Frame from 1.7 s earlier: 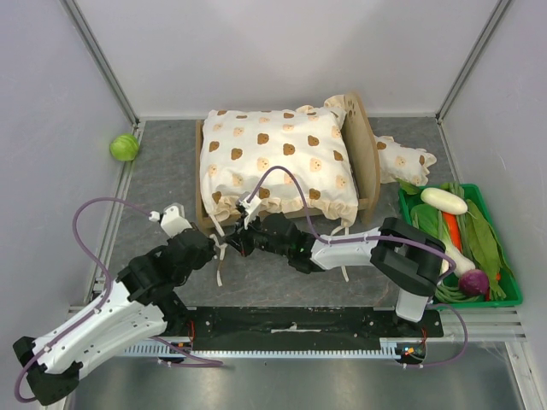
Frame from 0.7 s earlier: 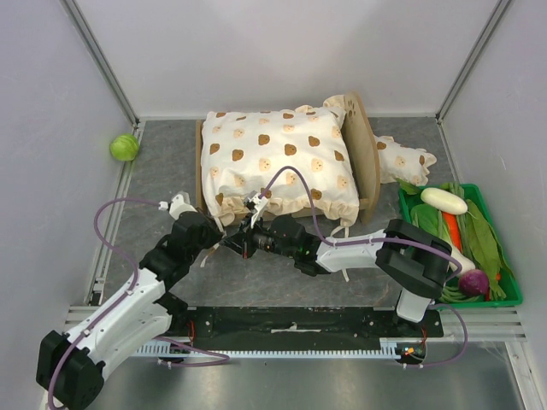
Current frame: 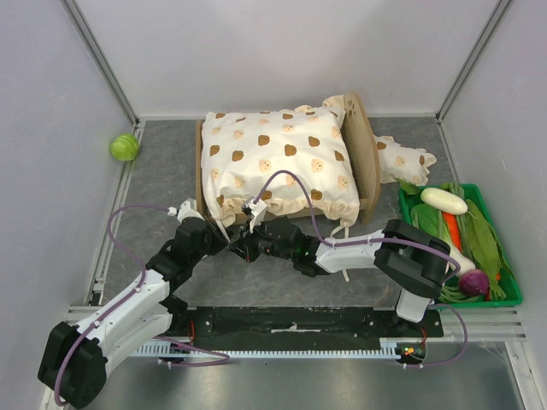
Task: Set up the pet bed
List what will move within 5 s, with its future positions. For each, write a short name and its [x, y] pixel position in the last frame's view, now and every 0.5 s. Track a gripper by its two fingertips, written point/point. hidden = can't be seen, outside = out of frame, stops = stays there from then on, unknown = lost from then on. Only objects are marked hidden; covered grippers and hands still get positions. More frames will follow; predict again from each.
robot's left gripper: [232, 233]/[232, 233] [232, 230]/[232, 230] [231, 229]/[231, 229] [238, 233]/[238, 233] [239, 235]/[239, 235] [239, 234]/[239, 234] [239, 234]/[239, 234] [231, 242]/[237, 238] [213, 251]/[225, 243] [212, 262]/[220, 249] [215, 253]/[217, 241]
robot's right gripper: [226, 247]/[226, 247] [224, 247]/[224, 247] [219, 247]/[223, 244] [228, 249]/[237, 238] [243, 231]/[253, 222] [244, 245]/[252, 239] [238, 245]/[241, 242] [241, 243]/[241, 243] [245, 239]/[245, 239] [243, 240]/[243, 240] [244, 244]/[244, 244]

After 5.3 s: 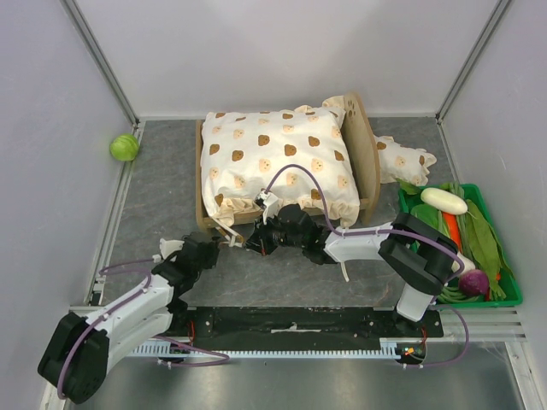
robot's left gripper: [216, 249]/[218, 239] [215, 245]/[215, 245] [200, 236]/[200, 236] [179, 238]/[179, 238] [152, 233]/[152, 233] [136, 232]/[136, 232] [139, 225]/[139, 225] [143, 218]/[145, 216] [141, 207]/[156, 185] [192, 149]/[218, 141] [217, 152]/[245, 154]
robot's right gripper: [244, 244]/[244, 244] [244, 244]/[244, 244] [253, 239]/[253, 239] [264, 232]/[264, 232] [272, 231]/[272, 231] [272, 231]/[272, 231] [276, 222]/[276, 222] [272, 227]/[272, 227] [264, 240]/[285, 224] [357, 126]/[390, 128] [363, 165]/[386, 165]

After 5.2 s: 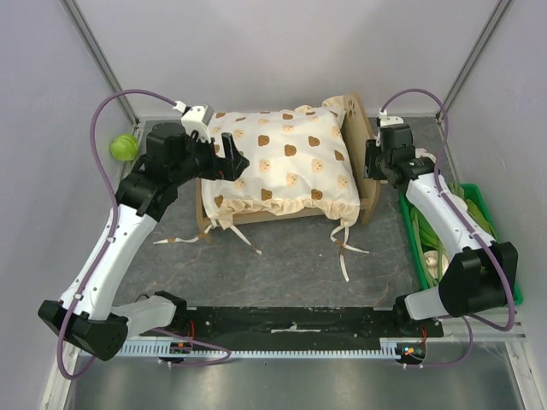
bear-print mattress cushion with ties: [278, 162] [270, 172] [247, 189] [246, 189] [245, 188] [247, 182] [249, 176] [247, 176] [246, 172] stops
wooden pet bed frame: [286, 167] [279, 176] [257, 192] [256, 192] [255, 191] [256, 186] [256, 181] [253, 180] stops
robot's left gripper: [220, 158]/[248, 162] [254, 183]/[280, 196] [287, 217]/[311, 233] [283, 239]/[308, 245] [274, 241]/[300, 245] [262, 228]/[286, 230] [294, 227]/[315, 232] [306, 226]/[307, 226] [299, 210]/[299, 210] [287, 196]/[287, 196] [286, 196]/[286, 196]
robot's right gripper: [368, 170]/[379, 170] [359, 183]/[361, 183] [333, 194]/[342, 194] [336, 192]/[341, 193] [337, 192]/[341, 192] [338, 191]/[343, 191] [337, 191]/[343, 191] [329, 192]/[339, 193] [330, 189]/[355, 188] [310, 210]/[320, 204] [292, 221]/[299, 217]

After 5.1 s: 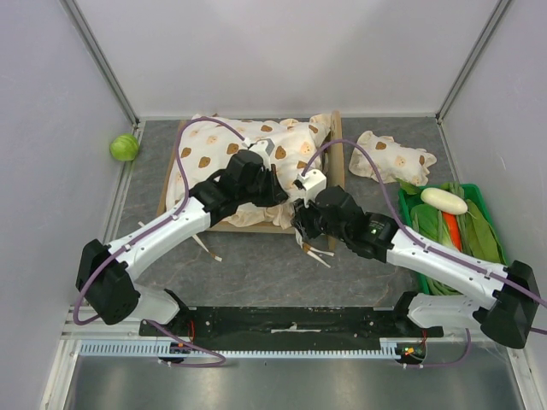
robot's right gripper: [292, 221]/[298, 217] [289, 220]/[294, 217] [293, 219]/[293, 219] [309, 196]/[309, 196] [301, 182]/[301, 182] [310, 183]/[310, 183] [319, 158]/[319, 158] [308, 210]/[315, 204] [302, 246]/[311, 241] [297, 241]/[307, 237] [303, 233]/[303, 233]

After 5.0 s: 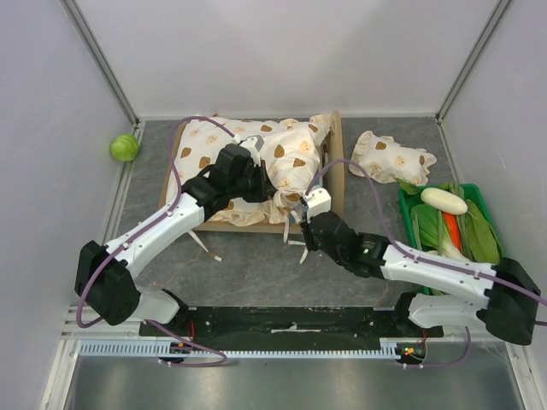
bear-print mattress cushion with ties: [244, 171] [244, 171] [244, 171] [245, 171] [246, 171] [249, 172] [252, 180] [251, 180] [251, 180] [245, 183] [244, 192]
wooden pet bed frame: [252, 178] [252, 178] [252, 178] [252, 178] [254, 178] [255, 178] [263, 183] [263, 184] [263, 184] [263, 191] [261, 198]
robot's left gripper: [277, 193]/[277, 193] [277, 193]/[277, 193] [282, 196]/[282, 196] [285, 197]/[285, 197] [288, 196]/[288, 196] [302, 192]/[302, 192] [290, 199]/[302, 197] [319, 215]/[337, 223] [323, 218]/[326, 219] [319, 189]/[319, 189] [325, 192]/[325, 192]
robot's right gripper: [303, 228]/[303, 228] [311, 185]/[311, 185] [323, 185]/[323, 185] [316, 204]/[326, 196] [331, 184]/[358, 176] [335, 182]/[358, 179] [346, 178]/[348, 178] [345, 178]/[347, 178] [345, 178]/[347, 178] [345, 183]/[348, 183] [344, 188]/[347, 188]

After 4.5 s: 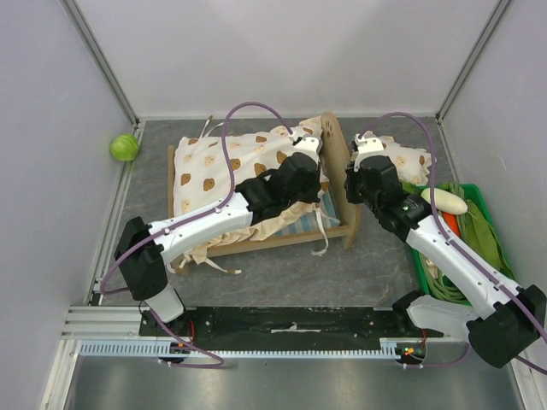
bear-print mattress cushion with ties: [244, 184] [244, 193] [244, 194] [244, 195] [240, 192] [238, 191] [237, 190] [231, 182] [226, 174] [223, 170] [222, 170]
wooden pet bed frame: [263, 192] [261, 198] [260, 199] [258, 199] [255, 197] [252, 197] [251, 195] [244, 186] [237, 178] [233, 174] [233, 174]
robot's left gripper: [320, 187]/[320, 187] [325, 192]/[325, 192] [326, 191]/[326, 191] [330, 199]/[337, 199] [316, 188]/[336, 191] [315, 195]/[340, 200] [314, 194]/[336, 202] [298, 248]/[320, 258] [286, 236]/[309, 241] [274, 227]/[296, 229] [274, 223]/[294, 226]
robot's right gripper: [345, 184]/[348, 184] [344, 189]/[347, 188] [343, 190]/[345, 190] [342, 187]/[345, 186] [338, 181]/[341, 180] [337, 177]/[339, 176] [338, 179]/[341, 179] [336, 173]/[338, 172] [323, 161]/[331, 159] [343, 191]/[364, 189] [324, 225]/[339, 227]

